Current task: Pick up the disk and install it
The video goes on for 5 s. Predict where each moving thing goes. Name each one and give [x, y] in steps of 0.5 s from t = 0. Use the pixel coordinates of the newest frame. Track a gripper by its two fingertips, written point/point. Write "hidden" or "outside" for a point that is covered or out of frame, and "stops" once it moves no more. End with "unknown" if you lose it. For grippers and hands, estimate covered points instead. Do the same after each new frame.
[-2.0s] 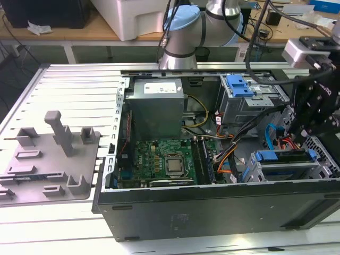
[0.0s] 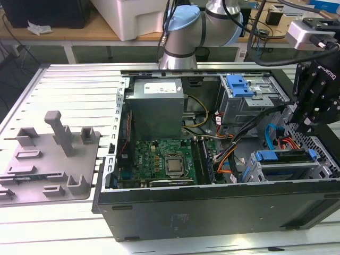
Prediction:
gripper: [295, 121]/[300, 129] [296, 122]/[301, 130] [291, 122]/[296, 129] [288, 122]/[293, 129] [285, 123]/[290, 130] [285, 124]/[290, 131] [283, 124]/[288, 131] [280, 124]/[285, 131] [279, 128]/[284, 135] [280, 131]/[282, 133] [282, 131]/[283, 133]

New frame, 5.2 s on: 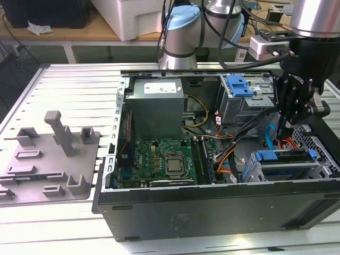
gripper: [283, 131]/[285, 133] [285, 132]/[287, 134] [286, 132]/[287, 134] [286, 133]/[288, 135] [287, 134]/[289, 136] [287, 135]/[289, 137] [290, 136]/[291, 139] [290, 136]/[291, 139] [290, 137]/[291, 139] [291, 138]/[292, 141] [292, 140]/[293, 143]

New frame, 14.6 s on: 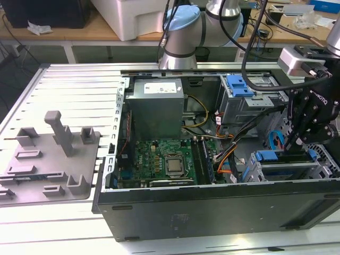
gripper: [291, 145]/[293, 148] [291, 146]/[292, 148] [290, 147]/[292, 149] [290, 147]/[291, 150] [289, 148]/[291, 150] [289, 148]/[291, 150] [290, 148]/[292, 151] [289, 148]/[291, 151] [288, 144]/[293, 152] [291, 137]/[296, 144] [295, 129]/[300, 137]

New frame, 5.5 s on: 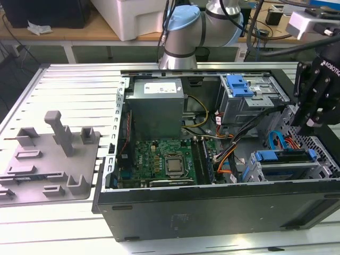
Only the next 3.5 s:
gripper: [297, 125]/[302, 132] [293, 123]/[299, 131] [289, 122]/[294, 129] [284, 123]/[289, 130] [280, 127]/[280, 127] [275, 127]/[275, 127] stops

